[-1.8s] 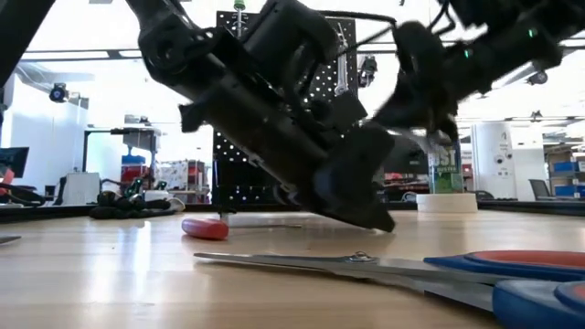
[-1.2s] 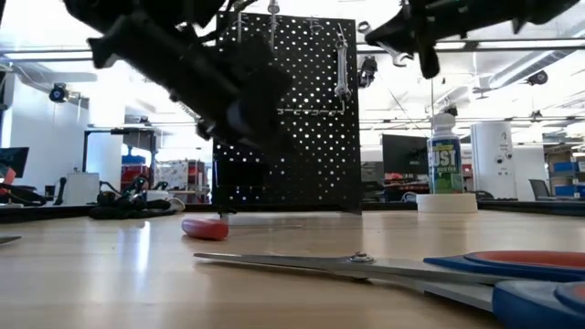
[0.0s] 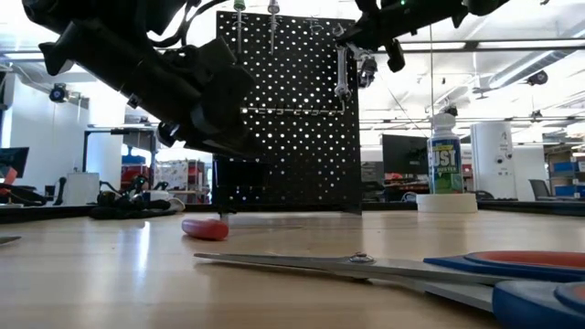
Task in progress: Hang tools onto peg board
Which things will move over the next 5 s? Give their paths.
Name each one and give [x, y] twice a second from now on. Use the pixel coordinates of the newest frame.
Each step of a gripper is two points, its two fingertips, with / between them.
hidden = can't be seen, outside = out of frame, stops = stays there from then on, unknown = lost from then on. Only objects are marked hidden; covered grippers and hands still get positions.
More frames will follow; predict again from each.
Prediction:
silver wrench: [353, 45] [352, 63] [349, 70] stops
red T-handle hex key: [225, 228] [225, 228] [225, 228] [224, 227] [223, 227] [222, 227] [228, 217] [268, 136] [308, 56] [334, 3] [330, 7]
robot's left gripper: [249, 155]/[261, 154] [248, 156]/[260, 154] [238, 162]/[250, 161] [205, 207]/[202, 207] [193, 216]/[183, 218] [194, 217]/[186, 219] [203, 209]/[196, 210] [214, 73]/[207, 64] outside outside outside
robot's right gripper: [340, 42]/[340, 42] [344, 63]/[347, 66] [352, 65]/[359, 79] [386, 86]/[382, 100] [300, 163]/[297, 162] [248, 235]/[245, 229] [251, 237]/[251, 237] [271, 93]/[271, 93] outside outside outside

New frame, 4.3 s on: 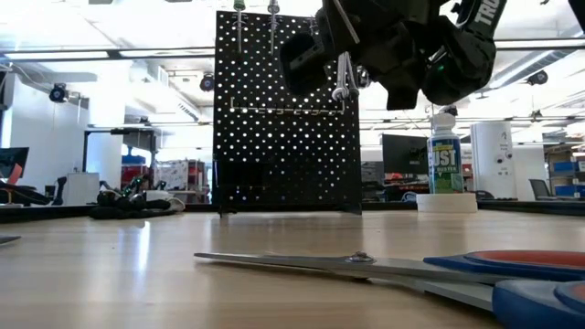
red T-handle hex key: [335, 2] [331, 5] [327, 9] [279, 29] [284, 43] [287, 52] [293, 43] [323, 2] hidden hidden [312, 3]
robot's left gripper: outside outside outside outside [274, 18]/[275, 14] [278, 26]/[279, 22] [271, 32]/[273, 23] [249, 49]/[259, 41] [251, 78]/[259, 70] [249, 81]/[256, 74] [239, 103]/[246, 97]
robot's right gripper: outside outside outside [322, 20]/[313, 38] [318, 9]/[309, 29] [295, 16]/[291, 27] [299, 15]/[299, 17] outside outside outside outside

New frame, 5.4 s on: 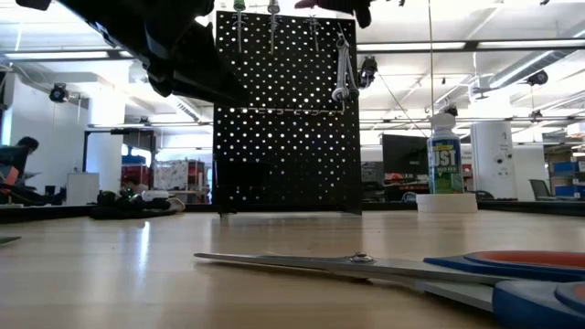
blue and red scissors: [443, 279] [443, 279] [443, 279] [443, 279] [443, 279] [443, 279] [456, 274] [463, 276] [451, 257] [384, 233] [368, 228]
robot's left gripper: [239, 103]/[246, 97] [239, 104]/[246, 98] [233, 100]/[239, 95] [203, 137]/[207, 132] [206, 171]/[211, 171] [225, 221]/[216, 229] [276, 255]/[248, 267] [282, 275]/[258, 289] [284, 280]/[283, 282] [301, 241]/[302, 242] [305, 238]/[305, 238]
robot's right gripper: [319, 1]/[319, 4] outside/[329, 7] outside outside/[368, 9] [401, 107]/[395, 123] [450, 150]/[431, 166] [494, 151]/[468, 171] outside [530, 181]/[504, 189] [448, 36]/[439, 46] [433, 152]/[435, 163]

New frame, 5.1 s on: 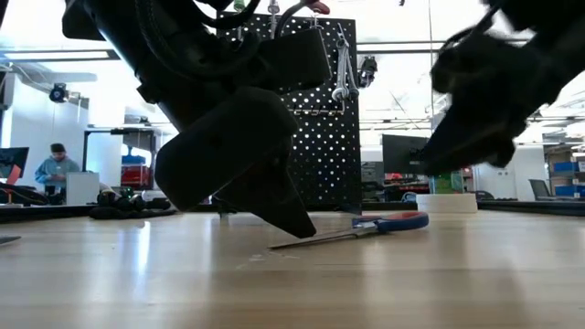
blue and red scissors: [368, 228] [364, 228] [414, 209] [376, 132] [354, 113] [343, 121] [334, 123] [334, 127] [338, 134] [336, 127] [332, 116]
robot's left gripper: [305, 239]/[305, 239] [305, 239]/[305, 239] [277, 223]/[277, 223] [212, 156]/[212, 156] [174, 189]/[174, 189] [168, 205]/[168, 205] [170, 204]/[170, 204] [166, 209]/[166, 209] [164, 222]/[164, 222] stops
robot's right gripper: [422, 160]/[425, 174] [402, 232]/[410, 238] [410, 217]/[410, 217] [384, 110]/[384, 110] [375, 94]/[375, 94] [359, 99]/[359, 99] [354, 103]/[354, 103] [351, 104]/[351, 104] [355, 106]/[355, 106] [352, 100]/[352, 100] [354, 75]/[355, 75]

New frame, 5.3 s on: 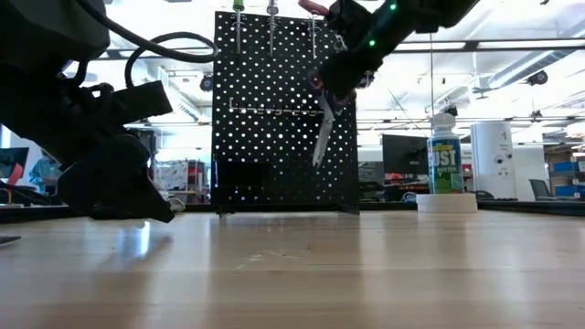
blue and red scissors: [330, 109] [324, 62] [316, 35] [326, 24] [311, 36] [311, 37] [311, 48] [308, 65] [306, 87] [306, 99] [306, 102]
robot's left gripper: [170, 217]/[170, 217] [171, 215]/[171, 215] [171, 215]/[171, 215] [172, 213]/[172, 213] [174, 211]/[174, 211] [174, 211]/[174, 211] [175, 211]/[175, 211] [179, 206]/[179, 206] [183, 201]/[183, 201] stops
robot's right gripper: [340, 76]/[340, 76] [345, 32]/[345, 32] outside outside outside outside [319, 7]/[319, 7] [314, 27]/[314, 27] [311, 44]/[311, 44] [306, 72]/[309, 65] [324, 55]/[332, 44]

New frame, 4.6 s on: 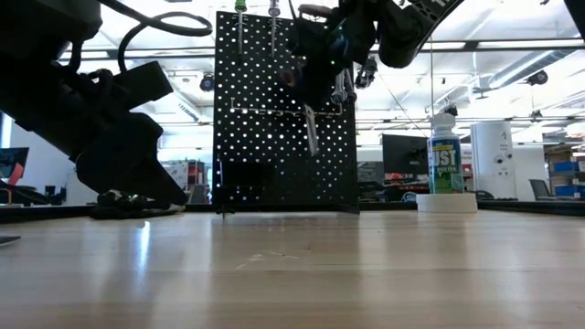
robot's left gripper: [184, 200]/[184, 200] [185, 200]/[185, 200] [182, 201]/[182, 201] [185, 224]/[185, 225] [177, 234]/[180, 237] [85, 238]/[78, 241] [55, 258]/[37, 261] [22, 269]/outside outside outside outside
robot's right gripper: [309, 73]/[313, 66] [324, 50]/[332, 39] [330, 61]/[340, 52] [297, 93]/[304, 94] [286, 115]/[287, 120] [286, 103]/[285, 113] [285, 103]/[285, 114] [297, 124]/[296, 134] [295, 126]/[295, 135] stops

